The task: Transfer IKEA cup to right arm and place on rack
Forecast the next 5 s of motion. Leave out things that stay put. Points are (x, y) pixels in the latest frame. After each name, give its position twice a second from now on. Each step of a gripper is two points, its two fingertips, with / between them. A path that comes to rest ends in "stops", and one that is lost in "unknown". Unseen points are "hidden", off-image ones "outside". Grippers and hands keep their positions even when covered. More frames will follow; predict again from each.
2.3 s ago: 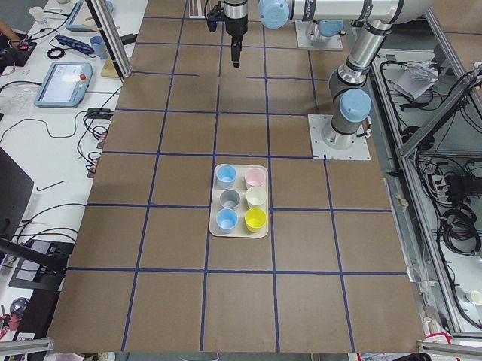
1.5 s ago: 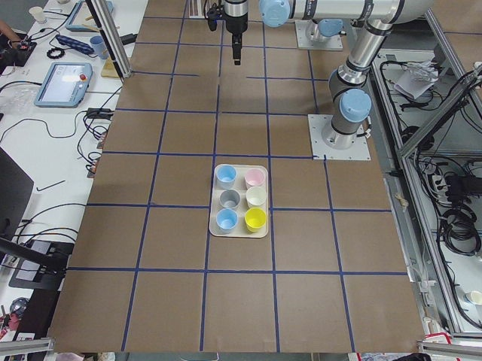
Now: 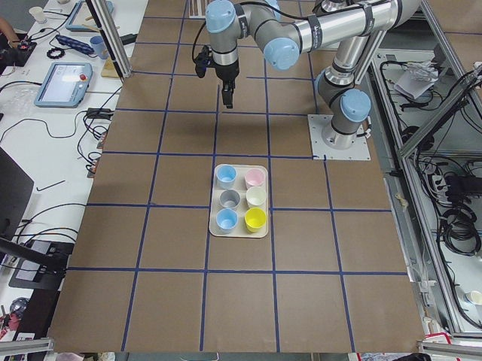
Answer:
light blue cup: (226, 177) (226, 177) (226, 177) (226, 177) (226, 177) (226, 177) (227, 177) (229, 166) (226, 121) (223, 80) hidden
robot's left gripper: (230, 107)/(232, 88) (223, 133)/(231, 114) (216, 162)/(229, 144) (213, 182)/(229, 167) (214, 188)/(231, 173) (217, 190)/(232, 176) (223, 186)/(229, 180) (223, 173)/(224, 173) (220, 134)/(220, 134) (222, 83)/(222, 82) (231, 41)/(231, 41)

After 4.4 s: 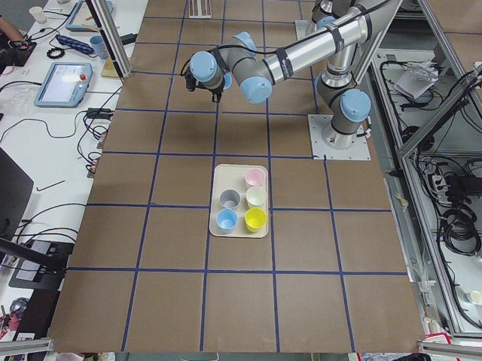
robot's left gripper: (221, 92)/(221, 92) (230, 49)/(230, 48) (235, 14)/(235, 14) outside outside outside outside outside outside stops

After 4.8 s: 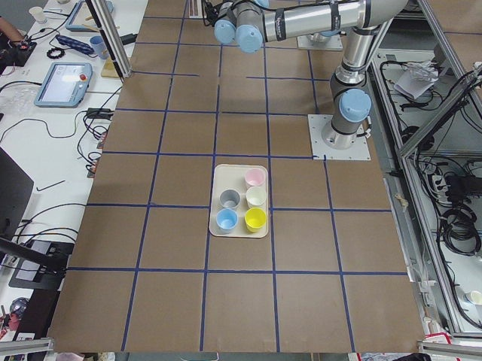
robot's left gripper: outside outside outside (240, 5)/outside (241, 24)/(234, 5) (235, 55)/(231, 36) (228, 71)/(226, 54) (231, 75)/(229, 60) (235, 71)/(234, 56) (232, 74)/(232, 59) (232, 75)/(232, 60)

